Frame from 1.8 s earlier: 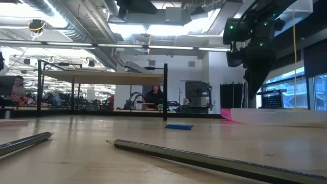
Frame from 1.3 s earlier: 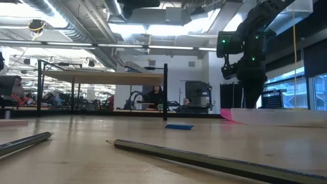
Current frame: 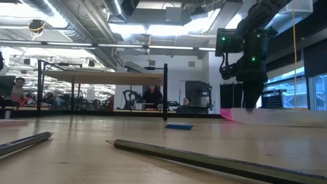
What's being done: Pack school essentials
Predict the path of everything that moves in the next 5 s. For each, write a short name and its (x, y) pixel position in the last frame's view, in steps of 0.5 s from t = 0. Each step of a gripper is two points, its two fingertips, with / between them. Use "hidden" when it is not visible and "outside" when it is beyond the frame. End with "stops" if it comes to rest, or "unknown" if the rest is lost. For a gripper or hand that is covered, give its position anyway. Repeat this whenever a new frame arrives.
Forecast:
translucent pencil box with pink lid: (276, 117) (273, 117) (268, 117) (265, 118) stops
robot's right gripper: (248, 112)/(250, 110) (248, 113)/(250, 113) (242, 110)/(247, 113) (233, 102)/(241, 111) (219, 72)/(217, 85) (196, 69)/(197, 85) (177, 108)/(184, 110) (174, 117)/(184, 116) (176, 128)/(186, 124) (175, 131)/(185, 126) (177, 130)/(184, 127)

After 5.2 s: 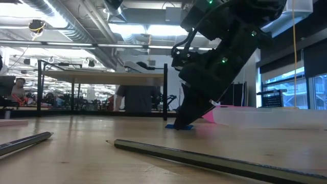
robot's right gripper: (178, 130)/(184, 127) (179, 130)/(183, 128) (179, 130)/(182, 128) (177, 127)/(180, 125) (179, 108)/(183, 108) (196, 82)/(198, 84) (195, 85)/(197, 87) (181, 90)/(184, 95) (180, 127)/(183, 125) (178, 130)/(181, 128) (179, 130)/(181, 129)

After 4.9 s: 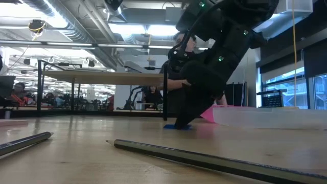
blue eraser: (177, 127) (177, 127) (178, 127) (181, 123) (191, 107) (213, 87) (242, 95) (242, 104) (248, 108) stops
robot's right gripper: (179, 130)/(181, 129) (178, 129)/(180, 128) (178, 129)/(180, 129) (182, 122)/(183, 122) (187, 105)/(188, 106) (213, 83)/(213, 83) (243, 93)/(242, 92) (247, 105)/(243, 104) (250, 106)/(246, 105) stops

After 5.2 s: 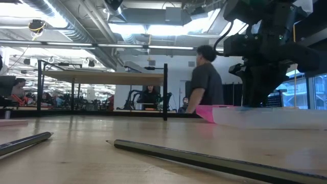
blue eraser: (248, 110) (251, 125) stops
robot's left gripper: outside outside outside outside outside (116, 2)/(116, 2) (114, 4)/(114, 4) stops
robot's right gripper: (251, 108)/(246, 107) (253, 108)/(244, 107) (239, 90)/(230, 90) (224, 39)/(219, 49) outside/(234, 12) (269, 33)/(247, 57) (260, 61)/(233, 84) outside/(293, 104) outside outside outside

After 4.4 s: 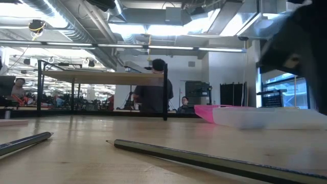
black pencil with orange eraser cap: (230, 165) (230, 165) (230, 165) (230, 165) (230, 165) (213, 167) (195, 170) (181, 173) (181, 173) (181, 173) (177, 173)

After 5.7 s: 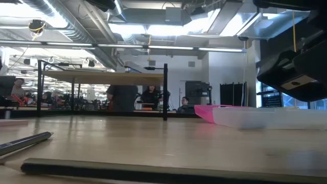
blue eraser: (251, 125) (251, 125) (251, 125) (251, 125) (251, 125) (251, 125) (251, 125) (249, 125) (240, 125) stops
black pencil with orange eraser cap: (169, 175) (176, 173) (192, 111) (241, 67) (243, 59) (256, 81) (267, 91) (275, 100) (269, 108) (270, 123) (270, 123)
robot's left gripper: (113, 7)/(113, 7) (113, 7)/(113, 7) (112, 7)/(112, 7) (112, 7)/(112, 7) (114, 5)/(114, 5) outside outside outside outside outside outside
robot's right gripper: outside outside (312, 109)/(301, 113) (309, 52)/(303, 55) (289, 46)/(285, 47) (298, 67)/(294, 67) (319, 83)/(314, 83) (307, 85)/(302, 86) (306, 93)/(301, 92) (309, 93)/(299, 92) (286, 70)/(277, 70)

